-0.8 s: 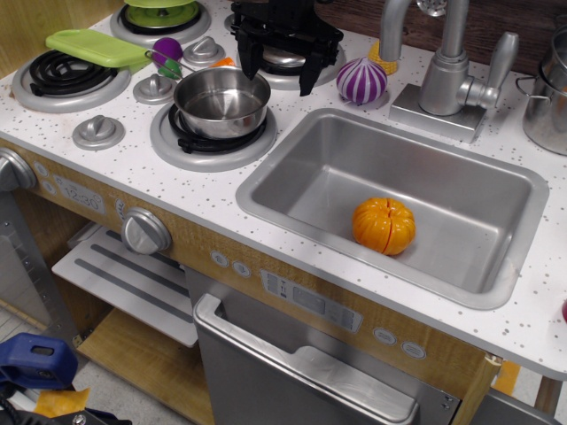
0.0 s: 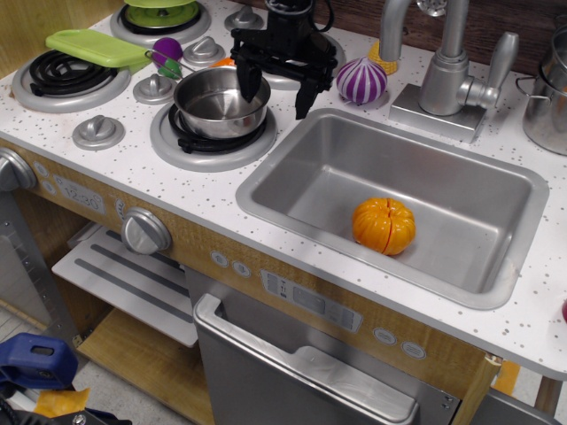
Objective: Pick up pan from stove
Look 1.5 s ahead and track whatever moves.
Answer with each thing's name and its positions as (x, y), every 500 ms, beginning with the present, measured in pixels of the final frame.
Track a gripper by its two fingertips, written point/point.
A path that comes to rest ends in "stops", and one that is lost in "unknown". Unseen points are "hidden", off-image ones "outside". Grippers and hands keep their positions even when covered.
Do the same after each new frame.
black robot gripper: (248, 101)/(299, 119) (242, 111)/(286, 125) (252, 114)/(268, 124) (244, 120)/(254, 130)

